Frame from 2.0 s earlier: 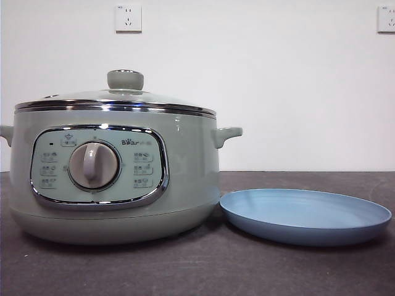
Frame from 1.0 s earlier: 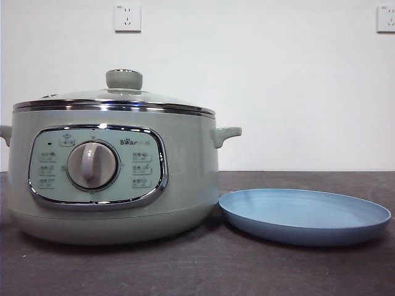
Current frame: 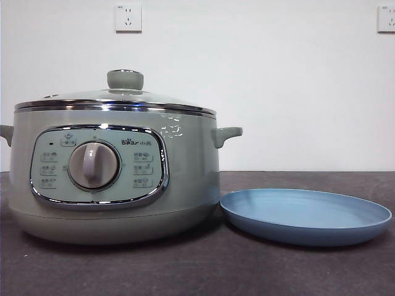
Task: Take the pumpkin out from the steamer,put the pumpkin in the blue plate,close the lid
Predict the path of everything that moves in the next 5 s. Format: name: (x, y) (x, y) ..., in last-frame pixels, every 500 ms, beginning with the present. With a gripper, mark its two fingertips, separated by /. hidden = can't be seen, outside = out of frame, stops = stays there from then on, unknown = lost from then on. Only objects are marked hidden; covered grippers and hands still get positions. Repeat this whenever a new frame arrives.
glass steamer lid with knob: (117, 97) (117, 97) (117, 97) (117, 97) (117, 97) (117, 97) (114, 89) (99, 35) hidden hidden hidden
left gripper: outside outside (58, 28)/(91, 1) (96, 55)/(132, 35) (112, 83)/(154, 73) (115, 89)/(146, 88) (113, 79)/(143, 78) (94, 17)/(124, 14) outside outside outside
right gripper: outside outside outside outside outside outside outside outside (224, 28)/(268, 73) (126, 77)/(175, 97) (128, 120)/(175, 120)

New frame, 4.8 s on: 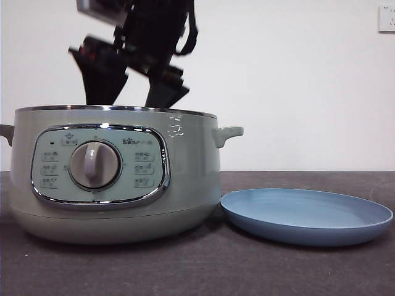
glass steamer lid with knob: hidden hidden hidden hidden (54, 2) (65, 6) (91, 37) (108, 72) (115, 92) stops
small orange pumpkin: hidden hidden (301, 65) (328, 130) (316, 180) (312, 200) stops
left gripper: outside outside outside outside outside outside (101, 39)/(133, 37) (107, 60)/(138, 59) (115, 85)/(145, 85) (111, 86)/(147, 86) (100, 56)/(137, 47)
right gripper: (94, 139)/(141, 139) (187, 88)/(235, 88) (268, 73)/(319, 71) (291, 138)/(351, 134) (278, 187)/(341, 181) (273, 160)/(335, 161) (283, 68)/(343, 83) (291, 32)/(350, 52) (292, 32)/(352, 52) (292, 32)/(352, 52) (296, 23)/(353, 44)

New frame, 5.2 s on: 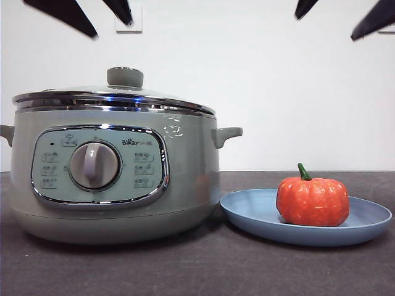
right gripper: (298, 18)/(353, 39) outside (333, 0)/(372, 2) (335, 0)/(374, 3) (335, 0)/(374, 4) (338, 0)/(376, 10) (342, 0)/(380, 18) (347, 0)/(385, 29) (350, 0)/(388, 34) outside outside

